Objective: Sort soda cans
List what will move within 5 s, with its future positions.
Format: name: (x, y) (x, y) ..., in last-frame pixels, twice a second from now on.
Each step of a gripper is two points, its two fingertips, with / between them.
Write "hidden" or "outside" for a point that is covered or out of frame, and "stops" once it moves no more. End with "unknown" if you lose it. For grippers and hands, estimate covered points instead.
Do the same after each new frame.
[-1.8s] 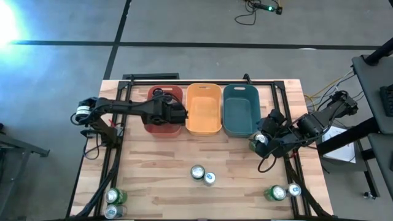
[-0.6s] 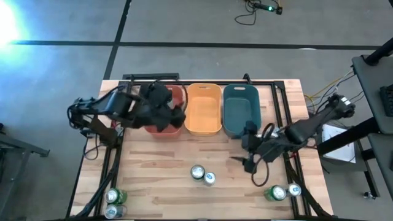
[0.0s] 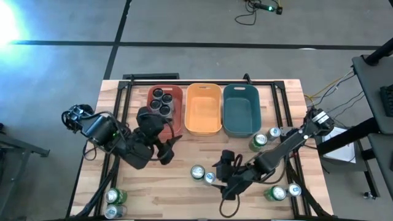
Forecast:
slim silver-blue can: (209, 179) (210, 179) (211, 177) (216, 163) (244, 101) (237, 99) (232, 98) stops
left gripper: (182, 136)/(168, 121) (183, 135)/(170, 121) (183, 134)/(170, 120) (177, 123)/(163, 110) (177, 118)/(163, 105) (184, 110)/(169, 98) (188, 105)/(172, 94) (188, 103)/(173, 92) stops
right gripper: (211, 185)/(212, 166) (209, 184)/(211, 169) (208, 182)/(211, 170) (212, 169)/(217, 157) (239, 107)/(247, 96) (233, 105)/(239, 94) (229, 104)/(234, 93) (228, 103)/(233, 91) (233, 103)/(237, 90) (240, 101)/(239, 86) (243, 95)/(240, 82)

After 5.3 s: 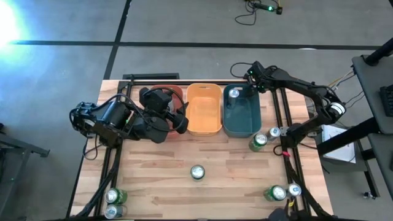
left gripper: (189, 102)/(173, 91) (189, 103)/(173, 91) (187, 110)/(173, 98) (198, 143)/(191, 125) (206, 150)/(201, 132) (207, 151)/(202, 134) stops
right gripper: (244, 94)/(240, 80) (244, 93)/(241, 80) (252, 98)/(251, 83) (263, 127)/(264, 111) (269, 139)/(268, 124) (269, 141)/(268, 127) (268, 141)/(268, 129) (268, 130)/(268, 119) (268, 117)/(268, 106) (264, 111)/(263, 100) (256, 109)/(255, 98)

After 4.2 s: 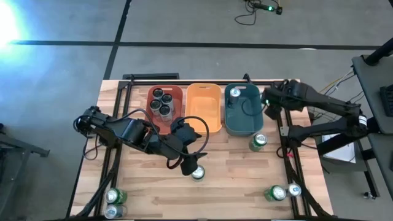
left gripper: (207, 153)/(202, 136) (207, 153)/(201, 136) (206, 153)/(200, 136) (206, 152)/(199, 136) (205, 151)/(199, 134) (204, 150)/(199, 133) (206, 155)/(203, 137) (209, 160)/(207, 143) (211, 165)/(210, 148) (210, 167)/(209, 150) (209, 168)/(209, 150)
right gripper: (268, 112)/(268, 101) (260, 110)/(260, 99) (252, 109)/(251, 98) (244, 107)/(243, 96) (256, 123)/(253, 110) (268, 140)/(263, 124) (277, 161)/(271, 146) (285, 184)/(279, 169) (291, 197)/(285, 184) (291, 195)/(285, 185) (289, 185)/(283, 174)

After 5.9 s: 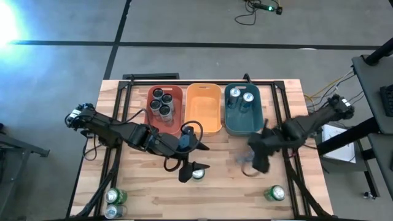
slim silver-blue can: (244, 159) hidden hidden hidden hidden (240, 111) stops
left gripper: (210, 166)/(210, 149) (206, 160)/(204, 143) (202, 157)/(199, 139) (202, 156)/(198, 139) (202, 156)/(198, 138) (203, 155)/(198, 137) (203, 153)/(198, 135) stops
right gripper: (246, 165)/(243, 153) (235, 122)/(233, 111) (238, 109)/(236, 98) (239, 114)/(238, 103) (240, 116)/(239, 103) (245, 117)/(243, 103) (256, 116)/(253, 101) (256, 117)/(253, 101) (254, 118)/(251, 103) stops

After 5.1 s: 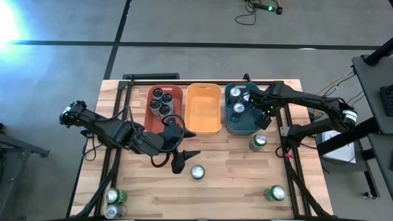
green soda can: (116, 196) (116, 196) (116, 196) (116, 196) (116, 196) (115, 195) (116, 190) (117, 188) (117, 188) hidden hidden
left gripper: (201, 152)/(196, 134) (185, 157)/(182, 140) (160, 175)/(163, 160) (130, 207)/(143, 199) (119, 207)/(132, 210) (113, 206)/(124, 218) (114, 203)/(122, 218) (116, 202)/(122, 218) (117, 205)/(121, 217) (126, 201)/(131, 211) (144, 190)/(150, 196)
right gripper: (252, 121)/(249, 105) (254, 118)/(254, 103) (249, 113)/(255, 100) (230, 115)/(233, 100) (228, 114)/(232, 99) (227, 114)/(232, 99) (226, 115)/(231, 100) (225, 116)/(230, 101) stops

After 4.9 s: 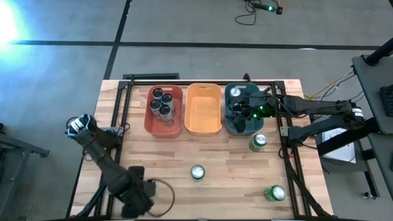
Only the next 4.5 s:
slim silver-blue can: hidden (168, 169) hidden hidden hidden hidden hidden (174, 159) stops
left gripper: (139, 194)/(144, 204) (166, 174)/(172, 165) (171, 157)/(178, 147) (170, 160)/(179, 152) (170, 161)/(181, 155) (170, 163)/(181, 154) (170, 165)/(180, 153) (171, 166)/(178, 151) stops
right gripper: (225, 117)/(230, 102) (225, 123)/(230, 108) (222, 131)/(225, 117) (221, 132)/(225, 118) (221, 132)/(225, 118) (220, 132)/(224, 119) (218, 133)/(219, 120) (214, 135)/(215, 124) (208, 146)/(209, 133) (206, 153)/(206, 140)

